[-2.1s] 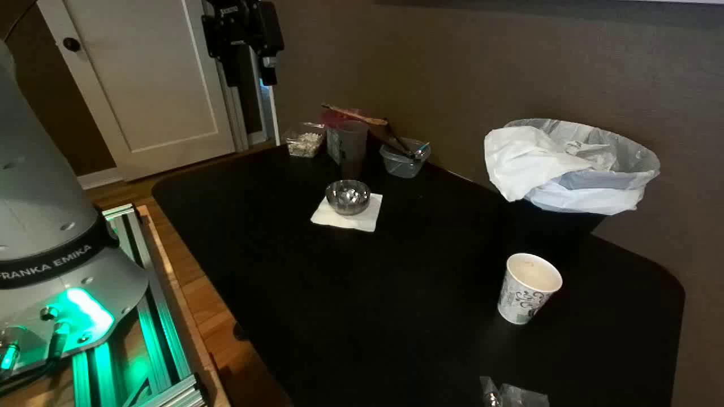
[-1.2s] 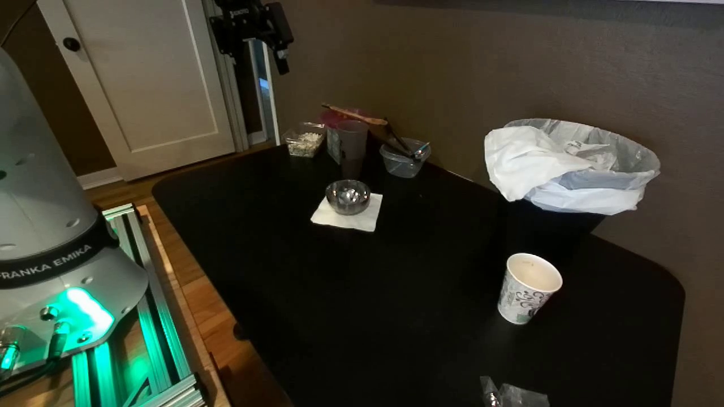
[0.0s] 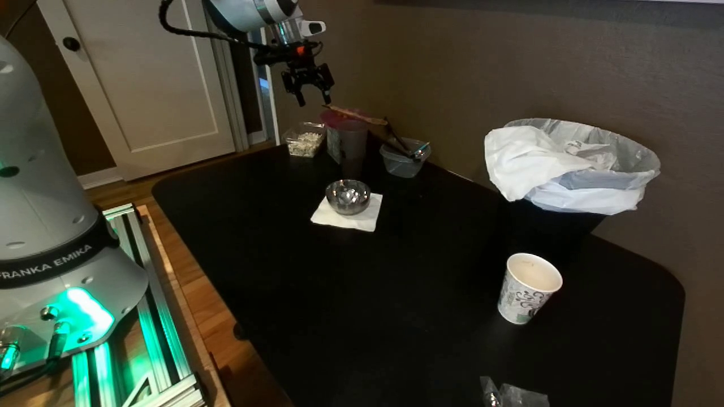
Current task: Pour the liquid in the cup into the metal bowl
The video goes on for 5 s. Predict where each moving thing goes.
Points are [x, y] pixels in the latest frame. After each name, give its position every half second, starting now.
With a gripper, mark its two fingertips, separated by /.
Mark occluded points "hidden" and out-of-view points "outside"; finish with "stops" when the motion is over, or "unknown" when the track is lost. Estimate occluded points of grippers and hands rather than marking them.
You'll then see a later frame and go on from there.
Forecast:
translucent plastic cup: [352, 149] [352, 149] [352, 149] [352, 149] [351, 149] [349, 145] [341, 137] [332, 133] [320, 137] [314, 142] [314, 145]
gripper: [329, 102]/[305, 105] [338, 109]/[314, 111] [351, 112]/[327, 114] [349, 123]/[329, 125] [339, 130]/[333, 131] [337, 129]/[336, 129] [335, 113]/[334, 113] [330, 110]/[328, 109] [321, 117]/[319, 115] [317, 124]/[315, 122] [318, 124]/[317, 123]

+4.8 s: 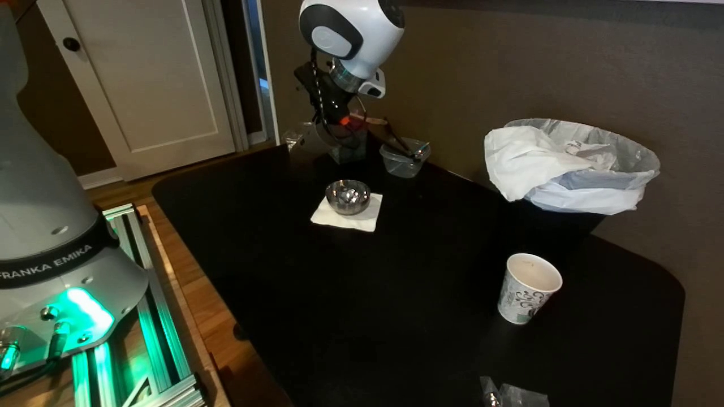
translucent plastic cup: [313, 144] [315, 148] [317, 153] [319, 159] [320, 160] [324, 162] [326, 163] [327, 162] [328, 160] [329, 156] [328, 152]
gripper: [317, 123]/[315, 121] [324, 128]/[323, 126] [327, 133]/[326, 131] [330, 144]/[329, 142] [329, 145]/[329, 143] [336, 147]/[336, 145] [336, 151]/[336, 149] [337, 150]/[337, 147] [338, 147]/[338, 145] [341, 145]/[341, 142] [341, 141]/[341, 139]

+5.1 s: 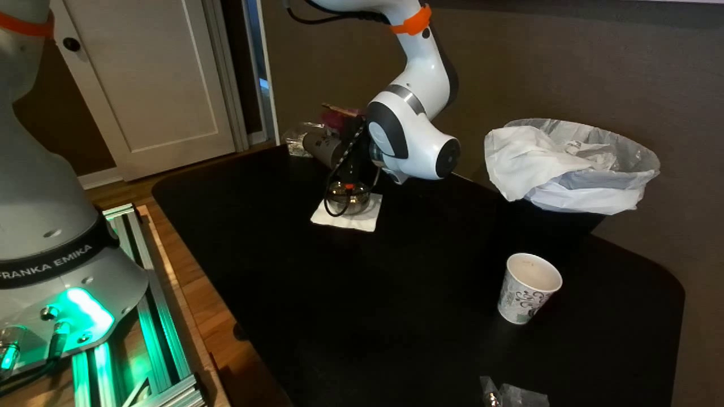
translucent plastic cup: [328, 151] [328, 151] [329, 155] [330, 159] [330, 158] [331, 143] [341, 129] [352, 135] [353, 142] [348, 147] [347, 148]
gripper: [340, 141]/[340, 139] [341, 142]/[341, 140] [336, 140]/[336, 138] [337, 144]/[337, 142] [337, 146]/[336, 144] [333, 124]/[332, 122] [334, 106]/[333, 105] [343, 114]/[341, 113] [338, 126]/[337, 126] [332, 133]/[331, 134] [332, 133]/[331, 134]

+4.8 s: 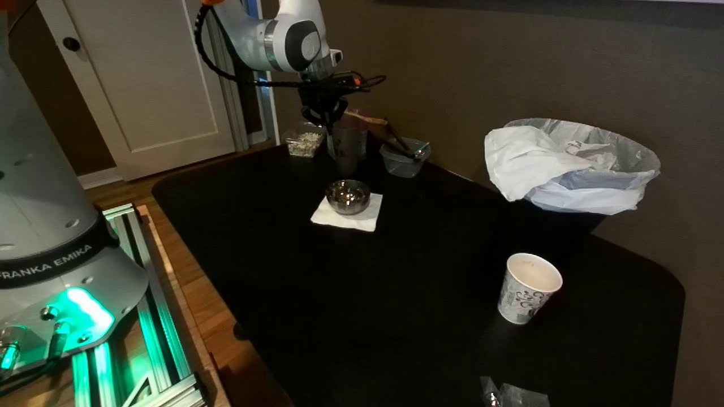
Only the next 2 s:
gripper: [332, 132]/[330, 133] [334, 135]/[332, 135] [340, 133]/[332, 136] [351, 121]/[329, 129] [351, 101]/[322, 106]

